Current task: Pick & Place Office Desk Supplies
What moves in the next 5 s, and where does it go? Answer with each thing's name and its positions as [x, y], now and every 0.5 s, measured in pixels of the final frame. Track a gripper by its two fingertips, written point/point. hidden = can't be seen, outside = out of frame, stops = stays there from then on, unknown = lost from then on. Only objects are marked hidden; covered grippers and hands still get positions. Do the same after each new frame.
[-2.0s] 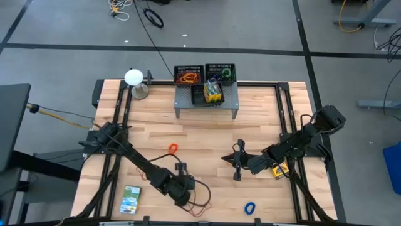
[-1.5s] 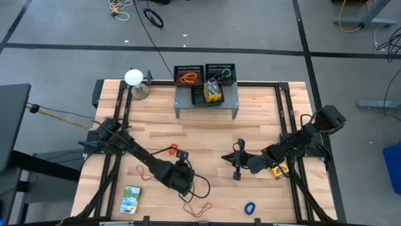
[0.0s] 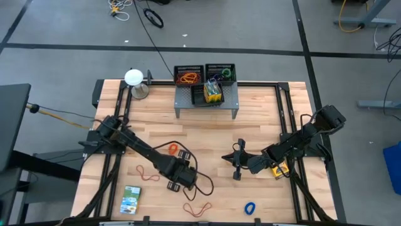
robot's left gripper: [186, 167]/[183, 174] [188, 171]/[185, 178] [187, 171]/[186, 175] [190, 167]/[190, 168] [190, 169]/[190, 174] [189, 165]/[190, 171] [189, 164]/[190, 169] [190, 162]/[190, 162] [187, 149]/[187, 150] [190, 162]/[190, 169] [190, 164]/[190, 167]

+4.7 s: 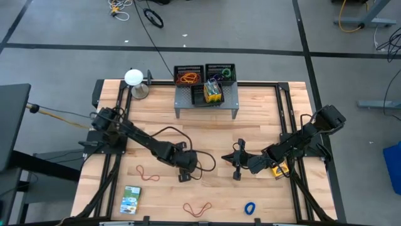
yellow rubber band: hidden hidden hidden [189, 81] [189, 72] [189, 73] [189, 75] stops
robot's left gripper: [190, 161]/[191, 167] [191, 167]/[191, 167] [185, 129]/[185, 129] [181, 81]/[181, 81] [183, 65]/[183, 65] [187, 70]/[189, 73] [183, 71]/[185, 75] [185, 118]/[185, 118] [183, 139]/[184, 139] [183, 150]/[183, 152] [173, 142]/[175, 146]
robot's right gripper: [222, 158]/[222, 157] [222, 158]/[222, 157] [222, 158]/[222, 157] [221, 158]/[221, 157] [221, 158]/[221, 157] [222, 158]/[222, 157] [222, 158]/[222, 157] [222, 158]/[222, 157] [222, 158]/[222, 157] [222, 158]/[222, 157] [223, 147]/[223, 147]

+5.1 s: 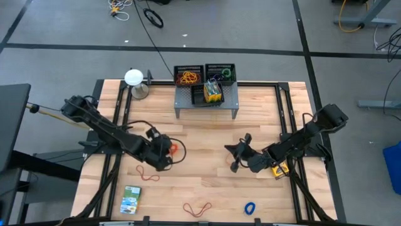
orange hair tie: [173, 149] [173, 149] [173, 149] [179, 148] [200, 149] [217, 149] [218, 149] [222, 147] [232, 131] [240, 79] [224, 66]
robot's left gripper: [170, 141]/[172, 145] [170, 145]/[170, 146] [171, 143]/[172, 147] [179, 144]/[180, 144] [200, 145]/[200, 146] [216, 146]/[216, 146] [216, 147]/[217, 147] [209, 149]/[211, 155] [189, 144]/[189, 150] [190, 143]/[190, 149] [192, 143]/[192, 149]
robot's right gripper: [224, 146]/[225, 145] [225, 152]/[225, 151] [225, 152]/[225, 152] [225, 152]/[225, 152] [221, 154]/[221, 153] [219, 154]/[221, 149] [217, 149]/[218, 146] [218, 150]/[218, 149] [230, 133]/[231, 133] [240, 73]/[240, 73] [223, 65]/[224, 65]

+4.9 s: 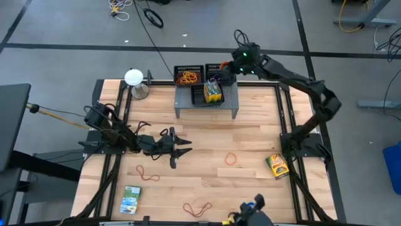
thin orange rubber band: [231, 159] [231, 159] [231, 159] [231, 159] [231, 159] [231, 159] hidden hidden hidden hidden [211, 170]
robot's left gripper: [192, 143]/[192, 149] [192, 143]/[192, 149] [192, 143]/[192, 149] [192, 143]/[192, 149] [192, 144]/[192, 150] [192, 144]/[192, 150] [192, 145]/[192, 151] [192, 147]/[192, 153] [198, 153]/[198, 160] [206, 160]/[205, 171] [208, 164]/[206, 174]
robot's right gripper: [225, 66]/[225, 65] [223, 67]/[225, 66] [223, 69]/[227, 67] [227, 63]/[231, 61] [233, 94]/[233, 94] [236, 130]/[236, 130] [238, 160]/[238, 156] [235, 164]/[234, 160] [231, 163]/[231, 163] [217, 171]/[217, 171] [211, 173]/[211, 173]

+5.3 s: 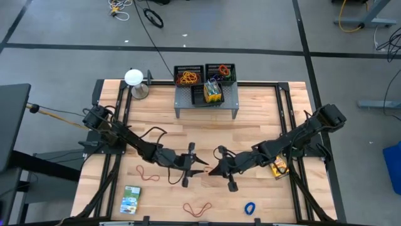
robot's left gripper: [209, 164]/[208, 171] [208, 163]/[208, 163] [206, 161]/[206, 161] [197, 153]/[197, 153] [196, 152]/[196, 153] [197, 152]/[198, 157] [198, 156]/[197, 166] [196, 157]/[195, 162] [189, 154]/[189, 154] [184, 126]/[184, 126] [189, 73]/[189, 73]
robot's right gripper: [209, 175]/[209, 175] [212, 180]/[211, 177] [221, 171]/[220, 165] [219, 152]/[219, 151] [219, 151]/[219, 151] [219, 152]/[219, 151] [225, 157]/[225, 157] [225, 154]/[225, 154] [225, 154]/[225, 154] [225, 154]/[225, 153] [224, 151]/[224, 151]

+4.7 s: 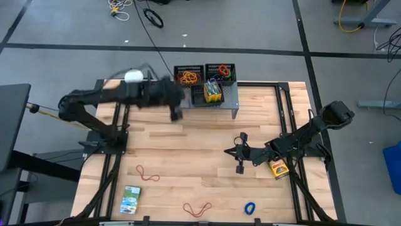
robot's left gripper: [184, 99]/[184, 99] [190, 73]/[190, 73] [192, 73]/[193, 74] [191, 72]/[192, 77] [197, 109]/[197, 109] [198, 158]/[198, 158] [200, 170]/[200, 170] [202, 169]/[202, 169] [202, 167]/[202, 167] stops
robot's right gripper: [224, 152]/[224, 151] [224, 151]/[224, 151] [224, 151]/[224, 151] [224, 151]/[224, 151] [224, 151]/[224, 151] [223, 150]/[223, 150] [223, 153]/[223, 152] [252, 175]/[252, 174] [281, 186]/[281, 183] [281, 180]/[281, 178] [284, 178]/[284, 175]

